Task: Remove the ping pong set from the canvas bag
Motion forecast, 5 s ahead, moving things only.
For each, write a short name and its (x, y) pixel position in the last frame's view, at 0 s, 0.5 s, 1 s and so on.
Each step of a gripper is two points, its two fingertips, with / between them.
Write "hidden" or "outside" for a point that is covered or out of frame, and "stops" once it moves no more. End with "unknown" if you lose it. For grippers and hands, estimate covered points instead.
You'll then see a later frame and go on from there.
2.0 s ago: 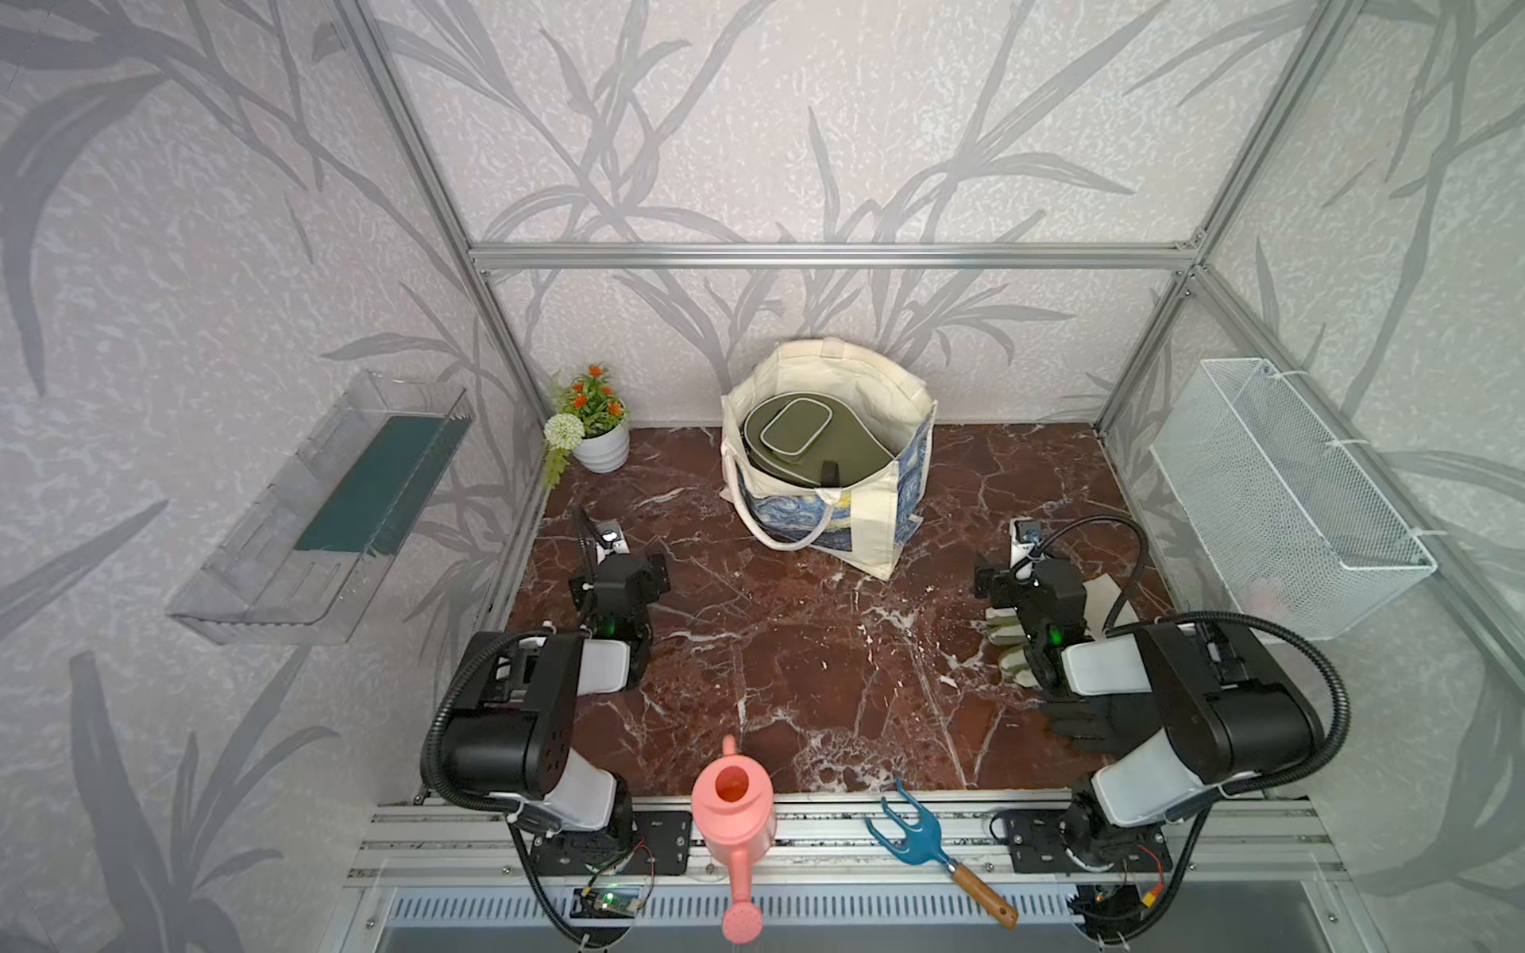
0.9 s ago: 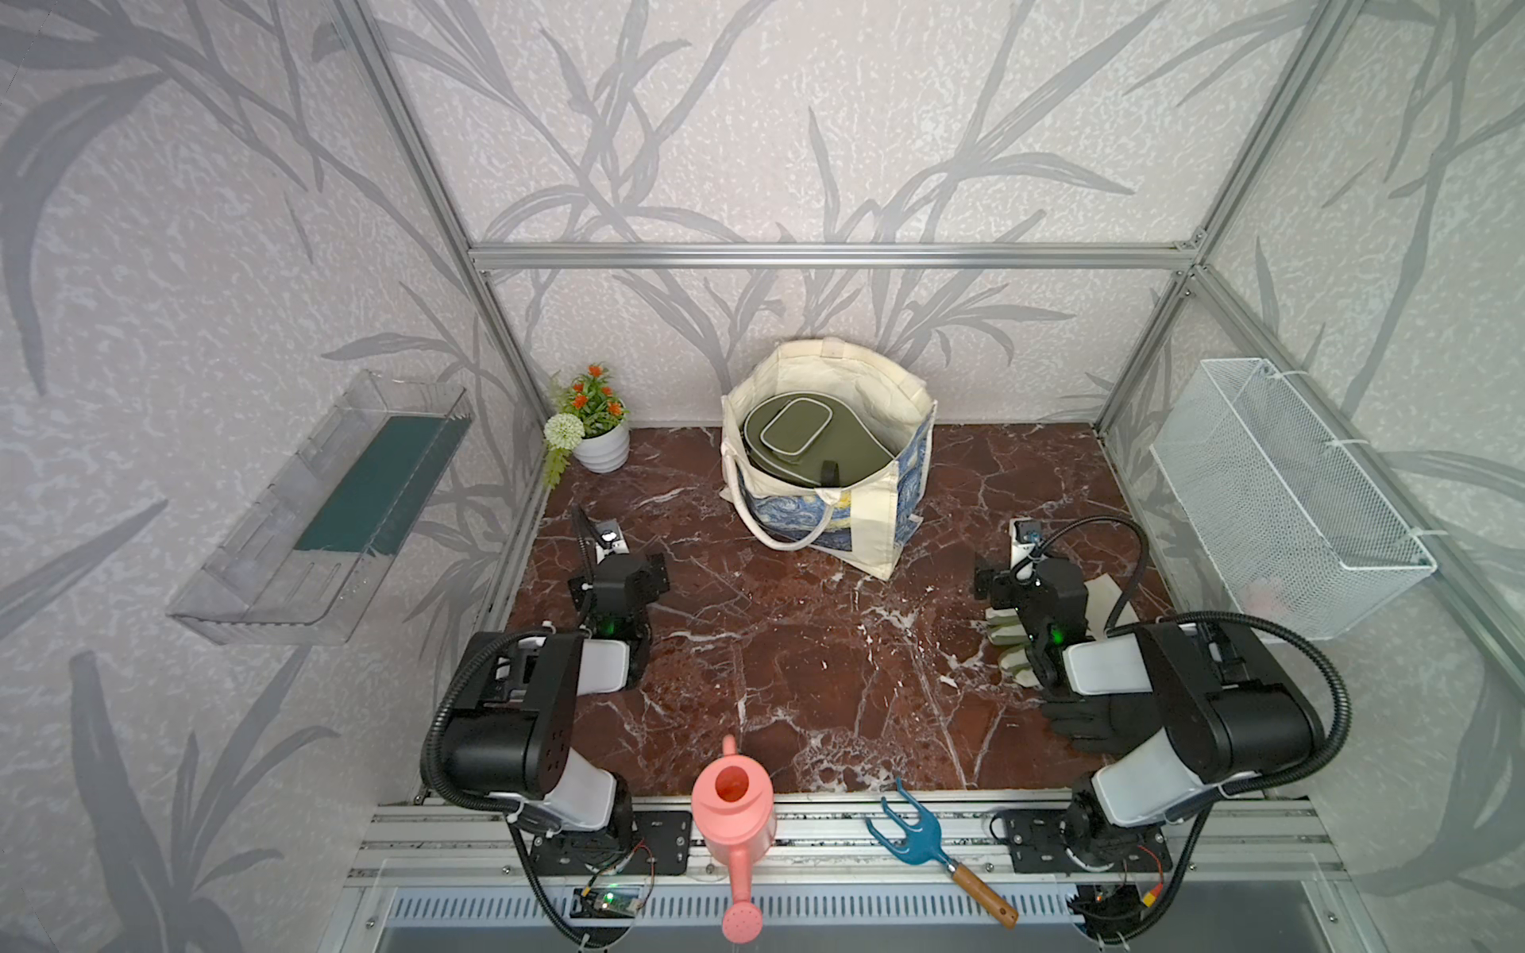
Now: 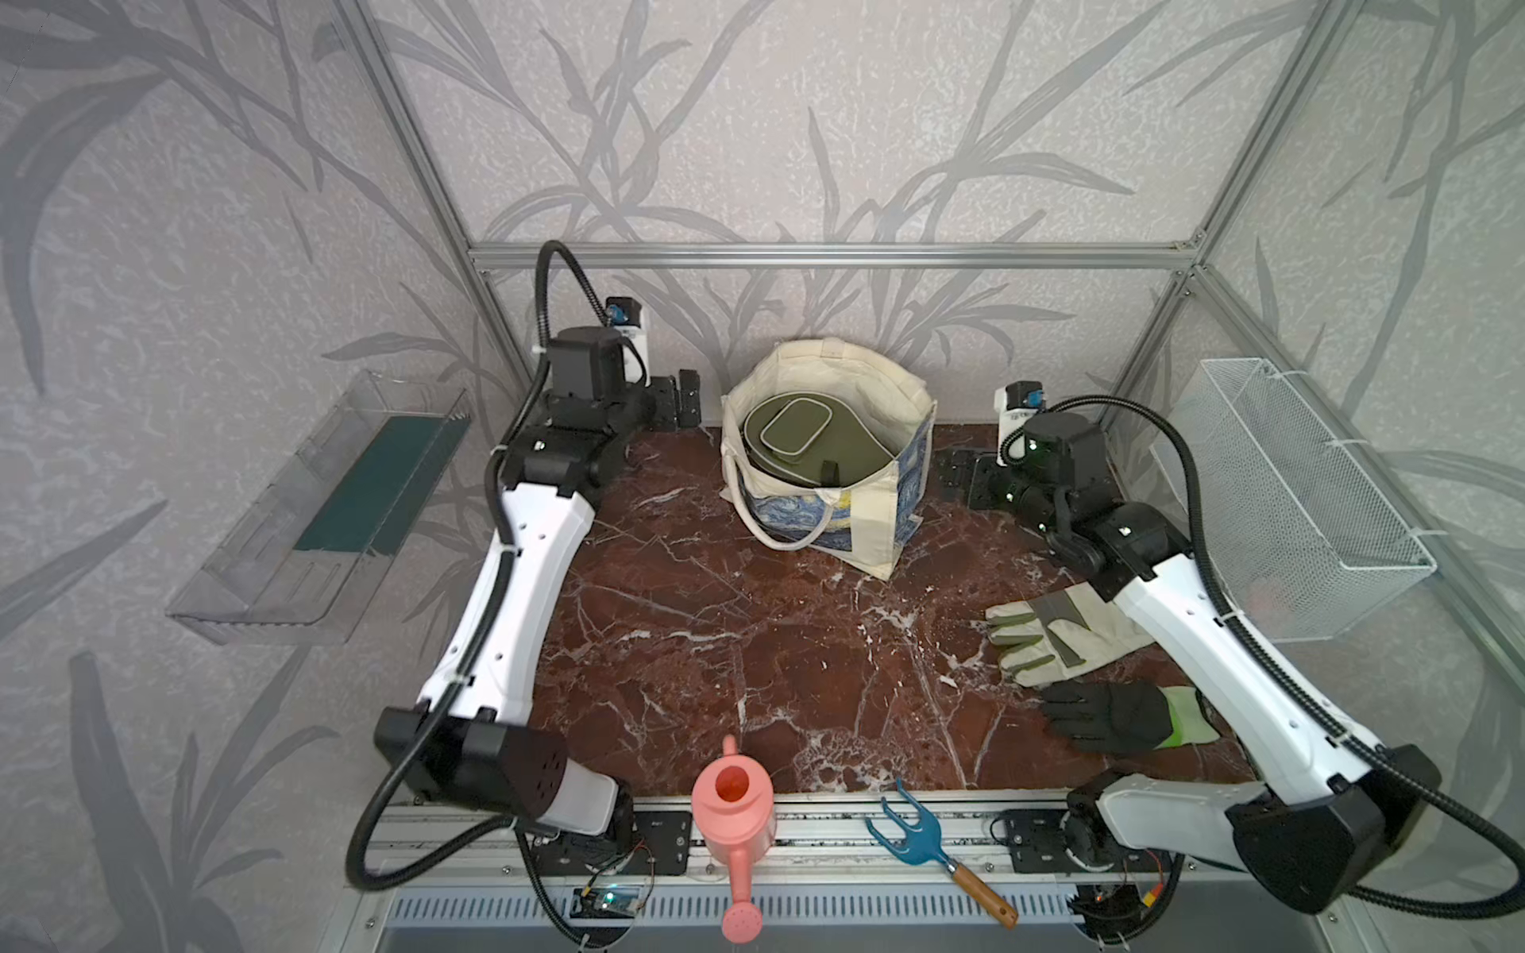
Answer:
cream canvas tote bag: (827, 457) (827, 457) (825, 457) (819, 482) (812, 544) (810, 565) stops
olive green paddle case: (813, 441) (813, 441) (814, 443) (814, 472) (806, 538) (803, 560) stops
robot's left gripper: (626, 378)/(696, 381) (731, 374)/(785, 383) (747, 399)/(752, 401) (712, 425)/(714, 426) (651, 511)/(692, 518) (691, 437)/(751, 449) (735, 480)/(737, 480) (743, 453)/(745, 453) (743, 462)/(746, 463) stops
robot's right gripper: (935, 455)/(1001, 455) (889, 438)/(949, 447) (898, 448)/(912, 450) (907, 458)/(910, 457) (911, 532)/(914, 531) (911, 534)/(914, 533) (905, 532)/(907, 531) (851, 525)/(895, 469) (772, 582)/(804, 532) (809, 544)/(849, 506) (810, 560)/(837, 538)

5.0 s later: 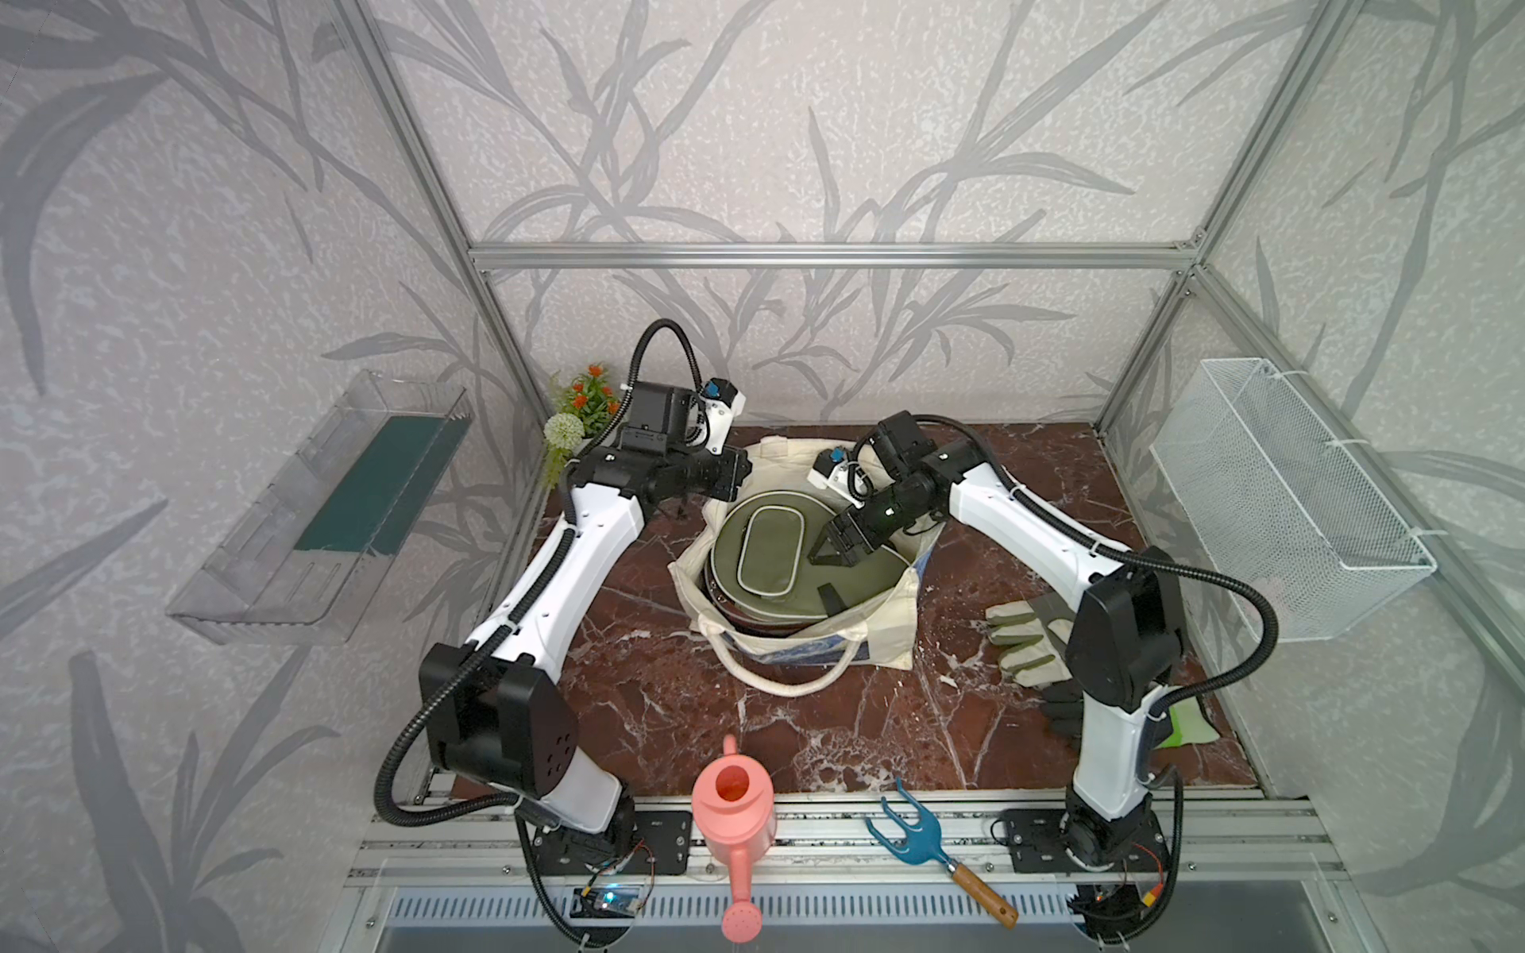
olive green paddle case: (801, 558) (793, 565) (832, 519) (843, 503) (827, 531) (806, 558) (801, 567) (800, 568) (797, 569) (815, 531) (869, 444)
robot's right gripper: (810, 560)/(837, 538) (823, 554)/(825, 552) (859, 502)/(863, 498) (877, 484)/(881, 481) (852, 517)/(857, 512) (840, 495)/(864, 467) (820, 534)/(839, 508) (823, 540)/(837, 525) (826, 540)/(828, 537) (837, 509)/(839, 506) (897, 416)/(900, 413)

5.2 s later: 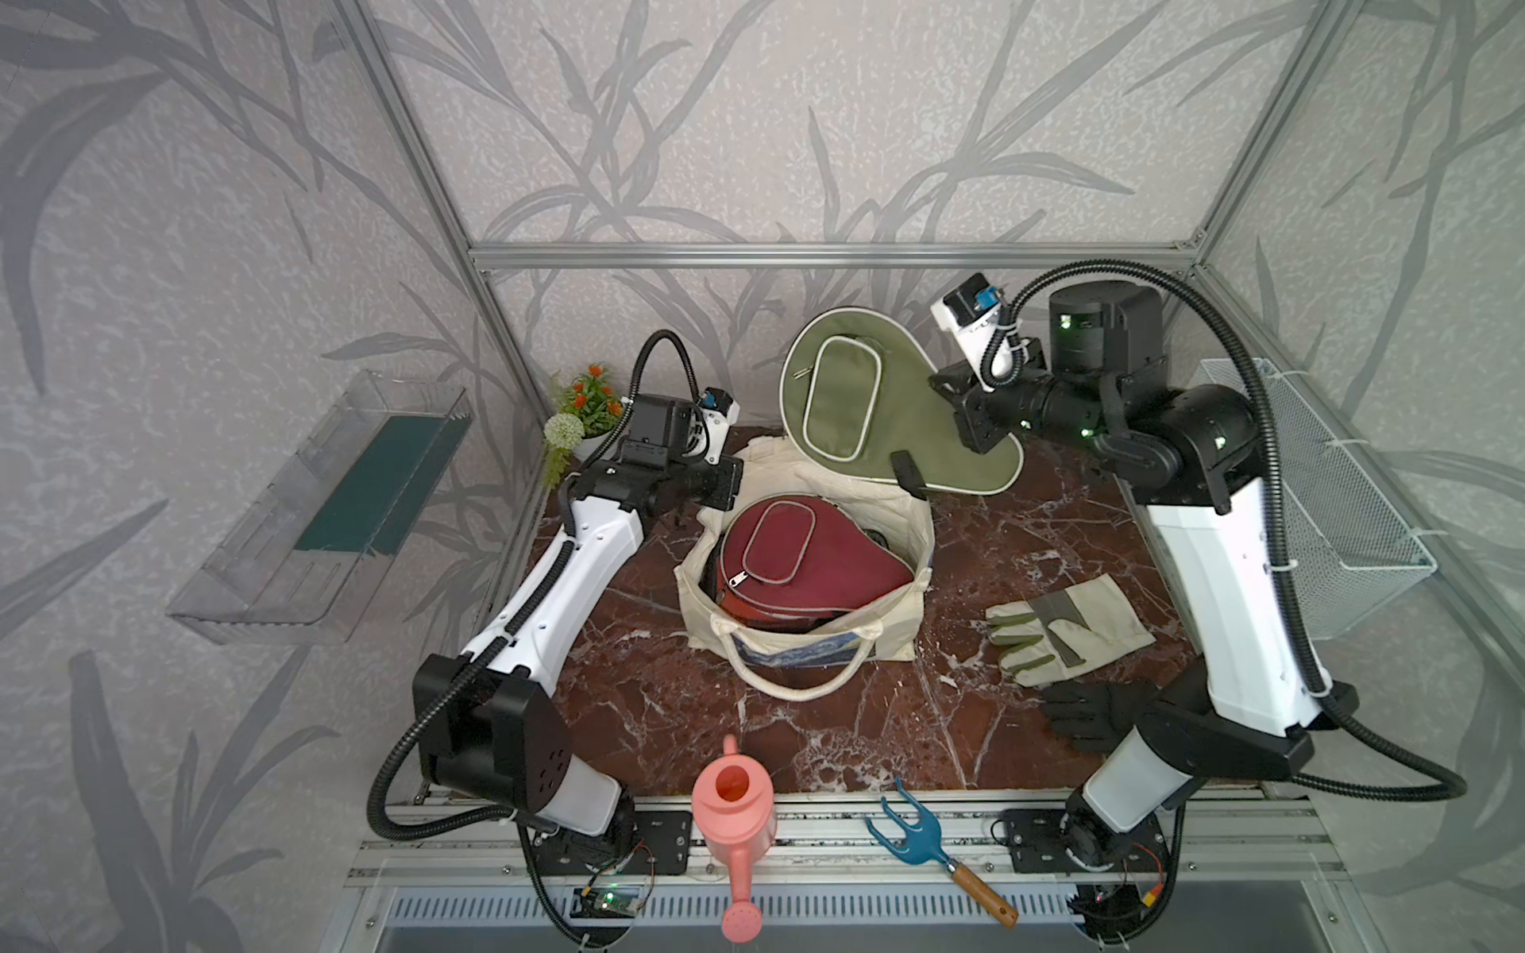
olive green paddle case: (891, 410) (951, 431) (977, 485) (987, 504) (1000, 500) (1011, 493) (1020, 491) (1026, 491) (1031, 491) stops
robot's right gripper: (933, 381)/(937, 378) (1041, 408)/(1047, 407) (1009, 473)/(1014, 474) (1027, 513)/(1030, 515) (1036, 501)/(1039, 503) (1058, 499)/(1062, 501) (1072, 494)/(1076, 495) (1055, 500)/(1092, 510) (989, 506)/(1046, 508) (988, 514)/(1044, 511) (999, 531)/(1055, 524)

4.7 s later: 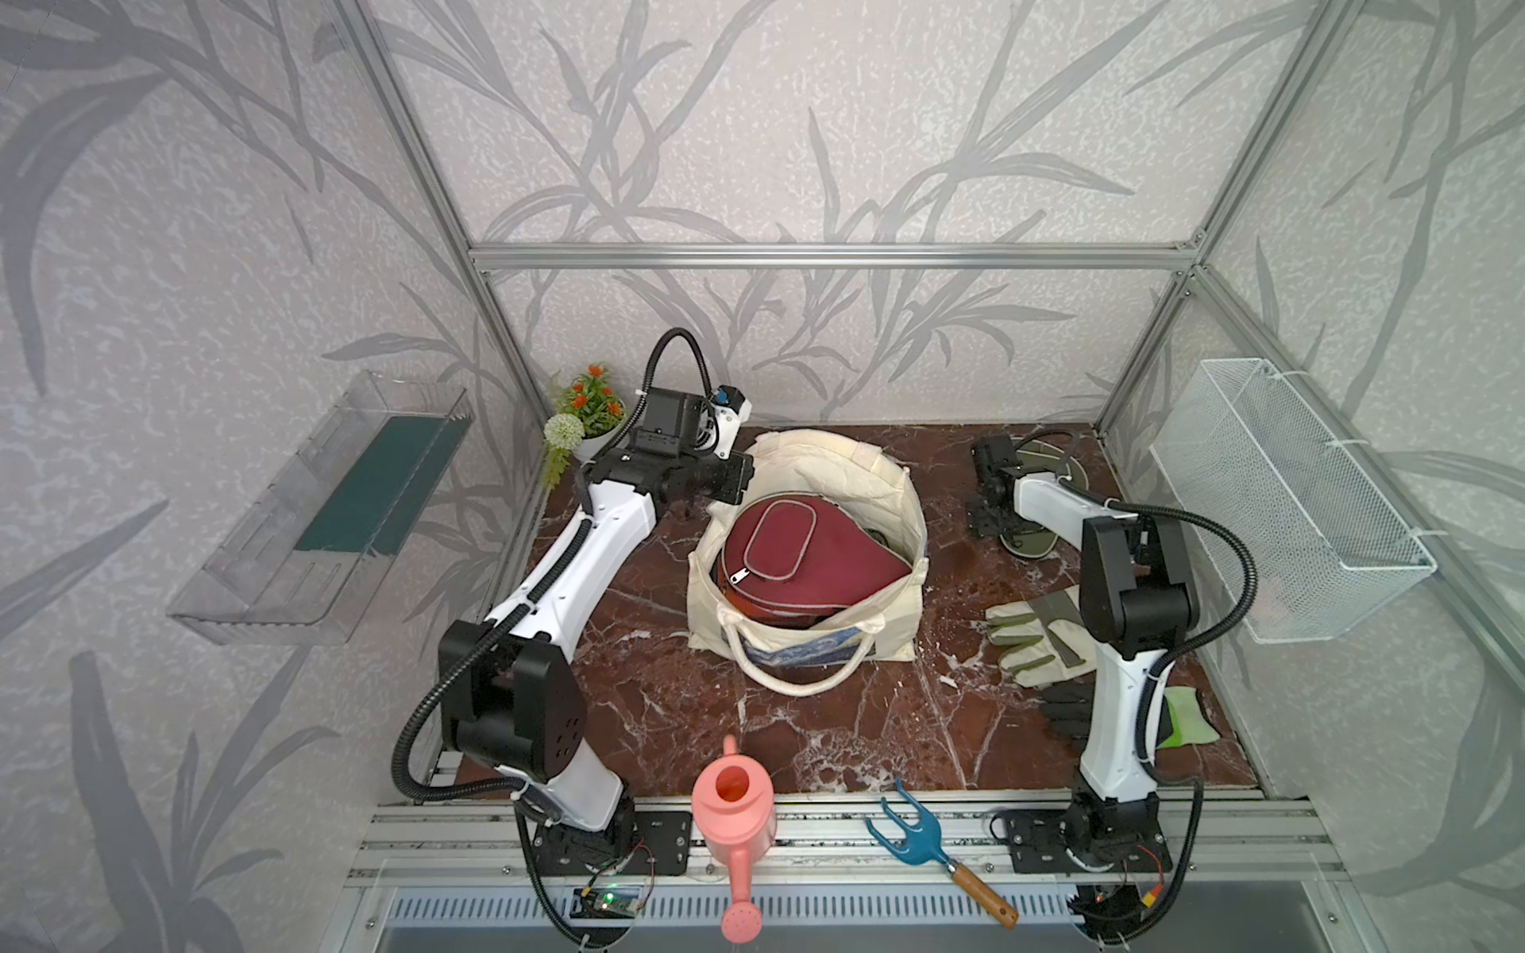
maroon paddle case: (808, 555) (808, 555) (809, 558) (811, 562) (813, 567) (812, 568) (808, 562) (801, 569) (826, 542) (839, 519) (825, 540)
robot's right gripper: (989, 527)/(1044, 521) (1012, 532)/(1068, 526) (995, 517)/(1054, 509) (923, 463)/(982, 425) (794, 550)/(838, 500) (819, 566)/(866, 531) (827, 561)/(873, 538) (816, 564)/(837, 558) (841, 537)/(844, 535) (862, 513)/(865, 509) (840, 552)/(856, 526)

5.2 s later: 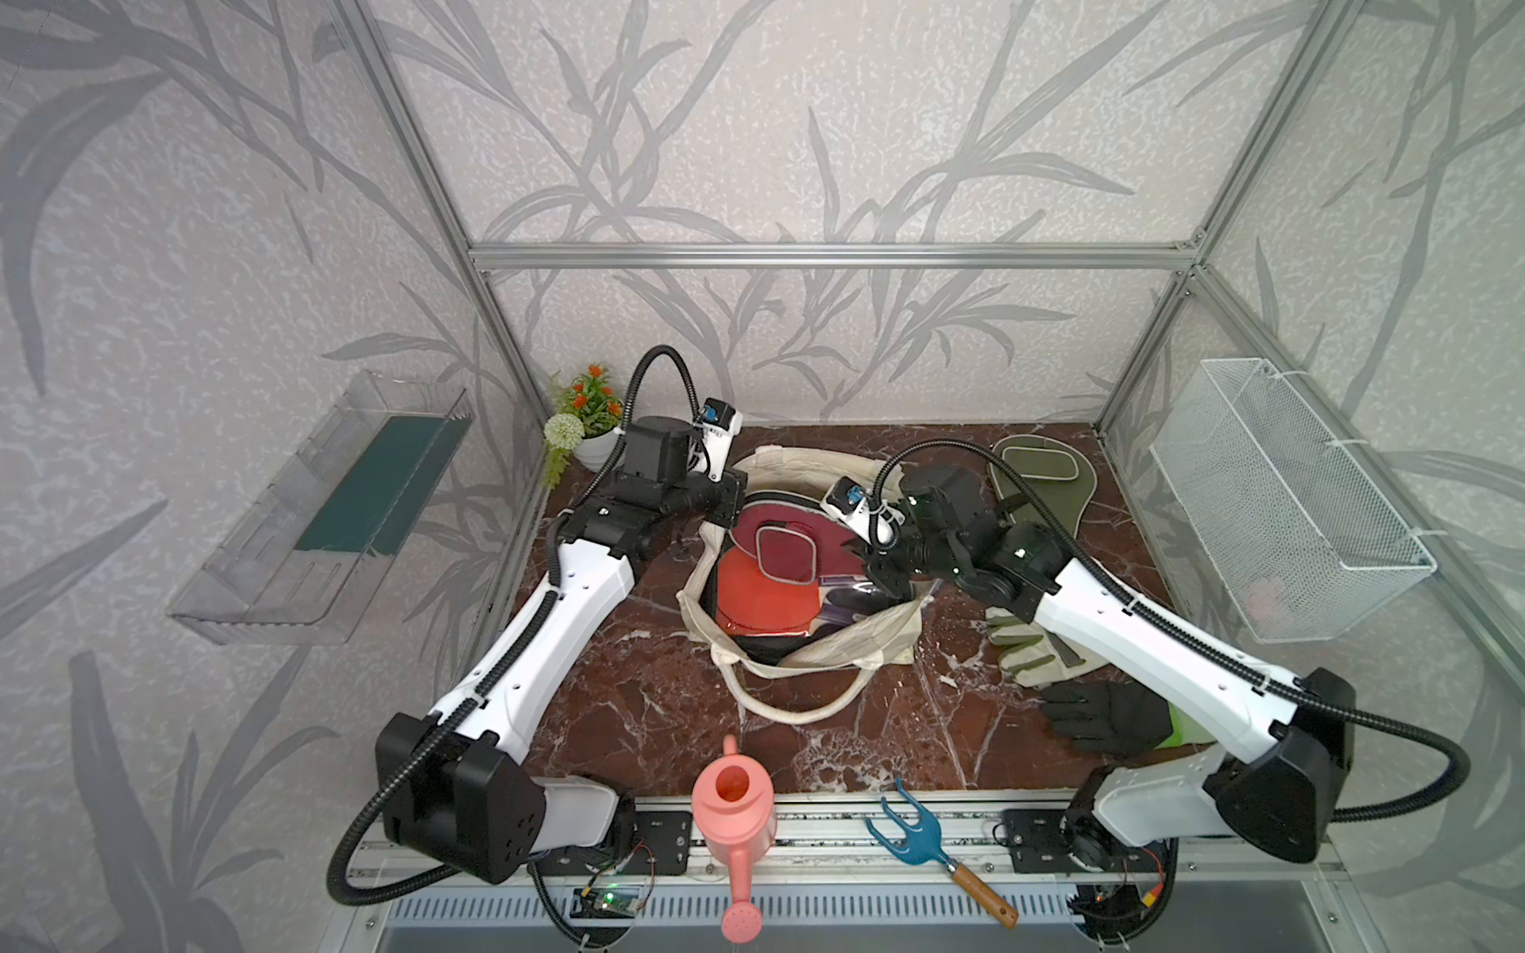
maroon paddle case: (820, 548) (884, 516) (947, 483) (994, 460) (970, 473) (954, 478) stops
robot's right gripper: (843, 548)/(849, 537) (857, 519)/(860, 514) (1028, 391)/(1033, 389) (1017, 478)/(1022, 477) (976, 482)/(979, 484) (971, 487)/(974, 489) (967, 478)/(970, 480) (969, 479)/(973, 484) (961, 478)/(996, 505) (964, 472)/(1003, 499) (957, 475)/(978, 488)

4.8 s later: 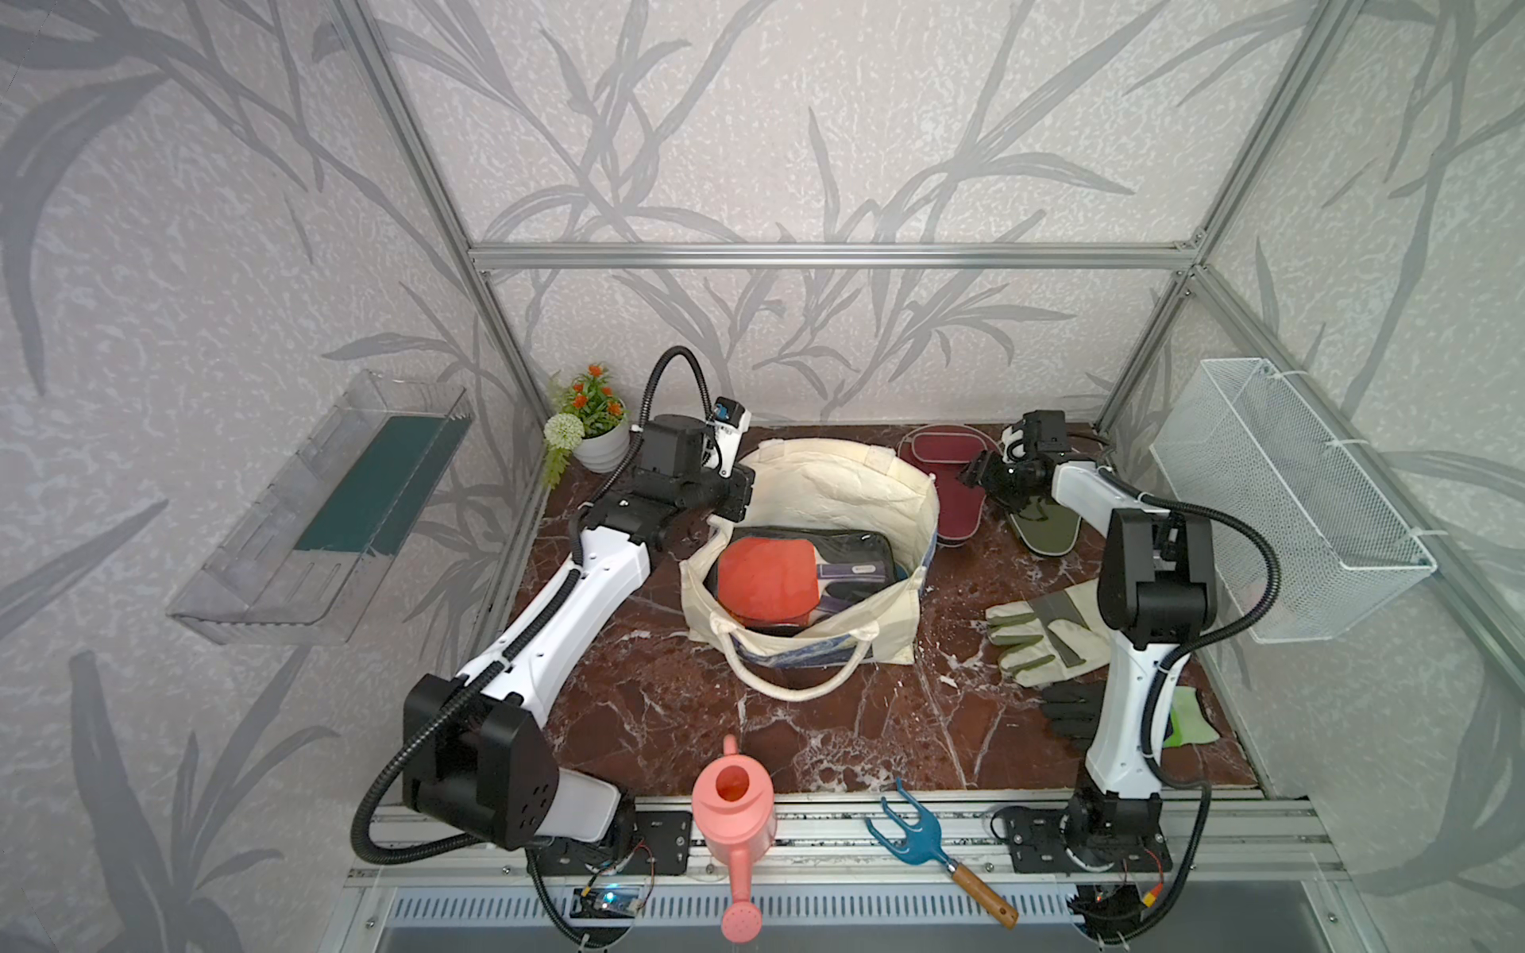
robot's right gripper: (956, 475)/(986, 494) (954, 482)/(969, 491) (958, 484)/(962, 485) (950, 490)/(972, 498) (962, 467)/(1014, 478) (902, 486)/(959, 464) (830, 556)/(874, 502) (804, 588)/(839, 534) (780, 584)/(809, 537) (769, 577)/(792, 532) (774, 587)/(782, 563)

